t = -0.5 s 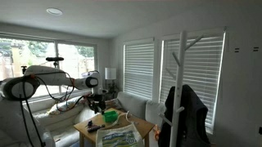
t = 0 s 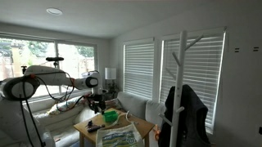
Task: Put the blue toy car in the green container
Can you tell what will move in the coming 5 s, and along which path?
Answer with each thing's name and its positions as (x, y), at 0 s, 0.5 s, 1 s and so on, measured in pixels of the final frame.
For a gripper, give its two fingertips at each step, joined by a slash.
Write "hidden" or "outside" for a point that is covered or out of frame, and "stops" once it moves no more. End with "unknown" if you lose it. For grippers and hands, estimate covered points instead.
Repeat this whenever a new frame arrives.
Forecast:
gripper: (103, 114)/(97, 114) (103, 114)/(97, 114) (104, 112)/(97, 112) (106, 109)/(98, 110) (103, 107)/(95, 108) (92, 112)/(84, 111) (92, 112)/(84, 111) (91, 117)/(82, 116) (93, 121)/(84, 121) (94, 123)/(85, 123) (93, 123)/(88, 123)

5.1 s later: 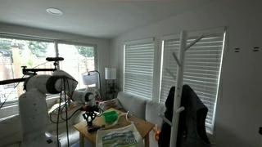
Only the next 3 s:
blue toy car: (90, 123) (95, 117) (100, 111) (104, 110) (109, 111) (110, 116) (110, 118)
gripper: (92, 123)/(88, 123) (93, 115)/(90, 115) (97, 111)/(94, 110) (106, 109)/(104, 108) (110, 112)/(108, 110) (110, 113)/(109, 110) (110, 106)/(107, 101)

